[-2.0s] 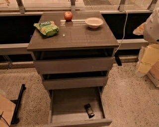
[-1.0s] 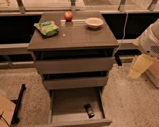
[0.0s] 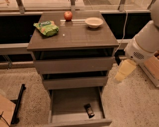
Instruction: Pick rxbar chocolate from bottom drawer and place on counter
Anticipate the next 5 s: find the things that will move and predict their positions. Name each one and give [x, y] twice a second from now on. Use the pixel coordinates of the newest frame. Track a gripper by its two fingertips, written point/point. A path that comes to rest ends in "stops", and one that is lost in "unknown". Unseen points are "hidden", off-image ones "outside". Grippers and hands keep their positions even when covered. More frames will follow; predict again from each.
robot gripper: [117, 81]/[125, 50] [107, 86]/[119, 62] [102, 89]/[116, 68] [99, 89]/[114, 71] [93, 91]/[110, 78] [91, 92]/[108, 83] [89, 92]/[106, 84] [86, 92]/[103, 88] [84, 93]/[102, 91] [83, 94]/[101, 93] [81, 94]/[100, 96]

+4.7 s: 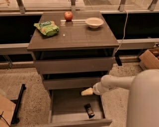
black rxbar chocolate bar: [89, 111] [89, 111] [89, 111] [89, 111] [89, 111] [89, 111] [89, 111] [89, 111] [89, 111] [88, 110] [85, 109]
robot gripper: [82, 94]/[100, 94] [81, 95]/[100, 97] [81, 96]/[99, 100] [81, 98]/[99, 103] [79, 98]/[96, 103] [77, 100]/[94, 106] [77, 103]/[94, 110] [78, 106]/[94, 112] [82, 109]/[92, 112] [84, 111]/[89, 113] [82, 110]/[87, 113]

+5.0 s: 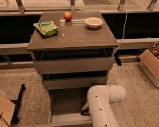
black rxbar chocolate bar: [85, 109] [86, 108] [86, 107] [88, 106] [92, 106] [95, 106] [101, 99] [110, 81] [119, 62] [123, 53] [129, 50]
robot gripper: [82, 110]/[87, 113] [84, 110]/[87, 112] [85, 110]/[88, 112] [87, 109]/[89, 111] [92, 109]/[93, 111] [96, 110]/[97, 112] [102, 103]/[102, 105] [111, 85]/[111, 87] [120, 67]/[120, 69] [124, 58]/[123, 61] [130, 56]/[128, 58]

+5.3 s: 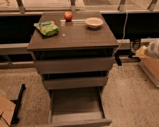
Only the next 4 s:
black rxbar chocolate bar: [135, 48] [131, 41] [116, 34] [103, 30] [93, 28] [89, 28] [87, 28] [87, 31] [88, 36]
robot gripper: [136, 54]/[134, 56] [133, 46]/[130, 49] [120, 40]/[117, 42] [107, 35]/[104, 38] [96, 33]/[95, 36] [92, 33]/[90, 36] [90, 33]/[88, 36] [88, 33]/[91, 37] [83, 31]/[100, 37]

